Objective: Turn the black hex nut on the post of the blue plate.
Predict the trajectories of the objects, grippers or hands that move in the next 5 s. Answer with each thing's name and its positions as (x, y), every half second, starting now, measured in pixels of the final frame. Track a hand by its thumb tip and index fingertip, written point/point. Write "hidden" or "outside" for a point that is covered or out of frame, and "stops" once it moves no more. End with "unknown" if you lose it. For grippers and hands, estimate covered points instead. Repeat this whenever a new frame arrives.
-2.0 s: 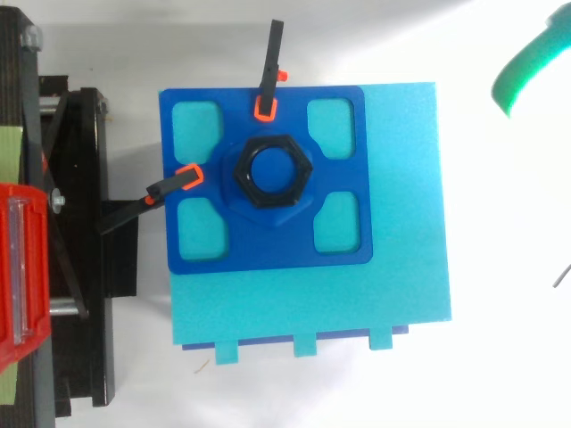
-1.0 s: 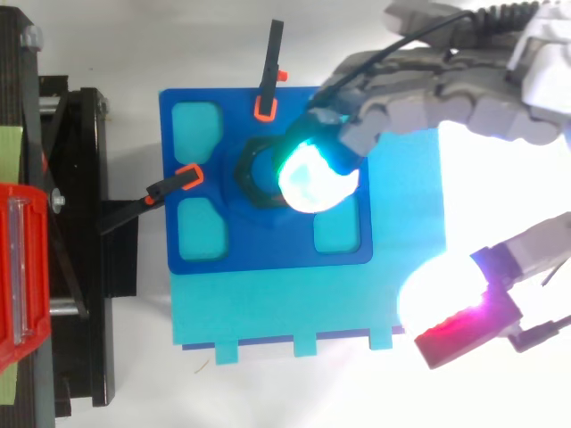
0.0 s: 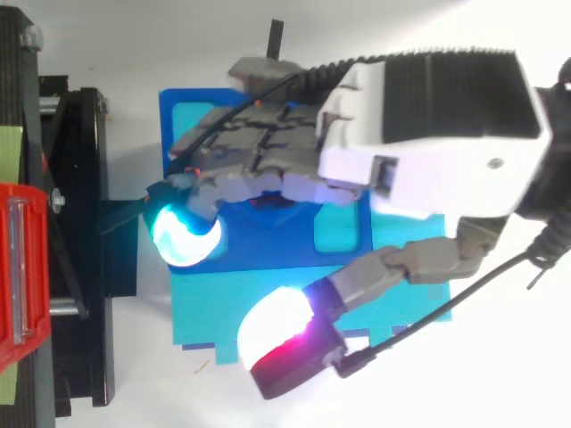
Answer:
five-fingered robot hand: (252, 350)/(178, 247) (256, 343)/(190, 247) (261, 330)/(201, 242) (274, 296)/(208, 216) (288, 263)/(215, 191) (302, 229)/(226, 164) (323, 195)/(252, 130) (344, 161)/(279, 96) (313, 197)/(248, 124) (282, 232)/(218, 151) (277, 261)/(212, 179)

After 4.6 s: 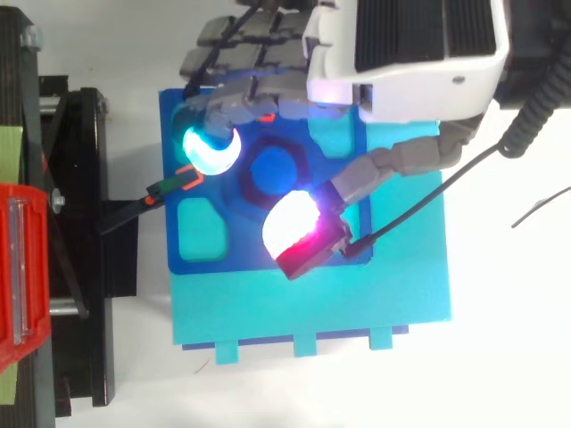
five-fingered robot hand: (276, 239)/(211, 157) (277, 267)/(213, 185) (279, 295)/(214, 213) (282, 311)/(216, 230) (289, 277)/(218, 201) (297, 244)/(221, 173) (307, 205)/(230, 139) (323, 168)/(245, 100) (298, 218)/(216, 140) (260, 305)/(177, 215) (266, 333)/(190, 246)

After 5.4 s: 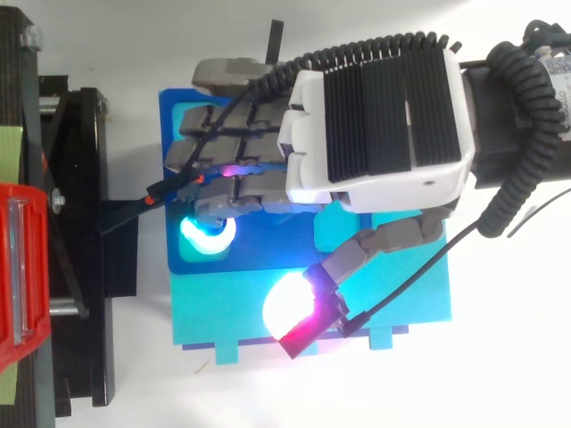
five-fingered robot hand: (276, 317)/(208, 239) (280, 285)/(212, 208) (284, 253)/(216, 177) (292, 226)/(223, 152) (304, 202)/(240, 131) (290, 245)/(227, 169) (270, 304)/(206, 222) (266, 320)/(201, 236) (273, 308)/(208, 225) (280, 295)/(215, 213) (284, 285)/(217, 204)

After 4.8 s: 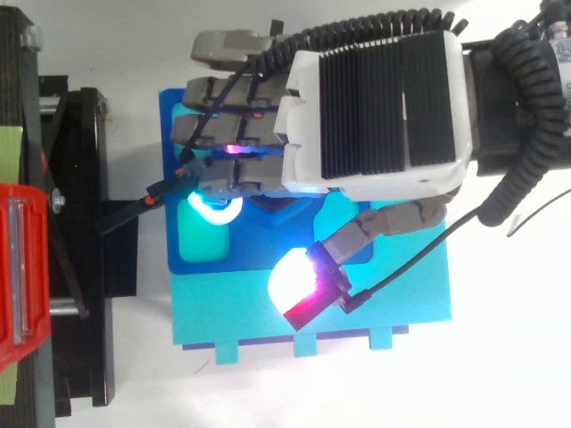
five-fingered robot hand: (281, 291)/(216, 209) (289, 277)/(217, 196) (297, 249)/(223, 170) (305, 223)/(230, 146) (308, 220)/(233, 144) (297, 252)/(222, 171) (289, 281)/(215, 197) (285, 288)/(208, 201) (282, 289)/(203, 198) (285, 280)/(208, 191) (289, 270)/(214, 184)

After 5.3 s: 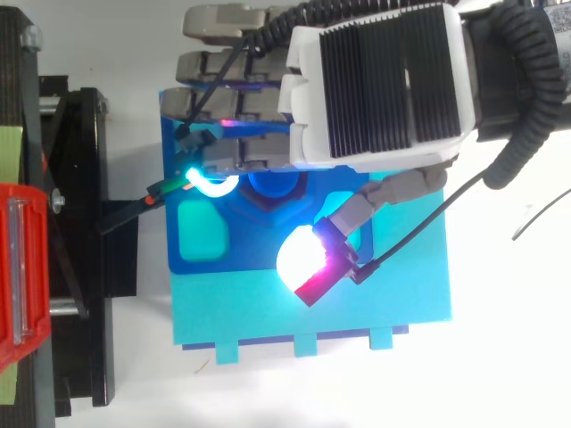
five-fingered robot hand: (290, 268)/(215, 181) (296, 259)/(218, 174) (304, 244)/(220, 161) (305, 233)/(220, 148) (307, 222)/(220, 135) (311, 227)/(217, 152) (316, 236)/(213, 176) (319, 240)/(210, 194) (315, 224)/(212, 182) (315, 213)/(215, 174) (317, 207)/(218, 169)

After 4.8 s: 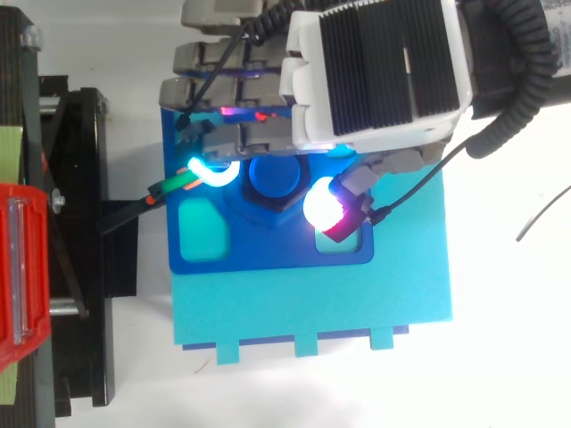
five-fingered robot hand: (317, 209)/(217, 170) (319, 204)/(219, 167) (319, 203)/(219, 165) (319, 203)/(220, 165) (318, 204)/(220, 165) (319, 211)/(220, 164) (345, 238)/(238, 157) (451, 253)/(326, 126) (513, 274)/(376, 132) (545, 300)/(400, 164) (569, 321)/(419, 189)

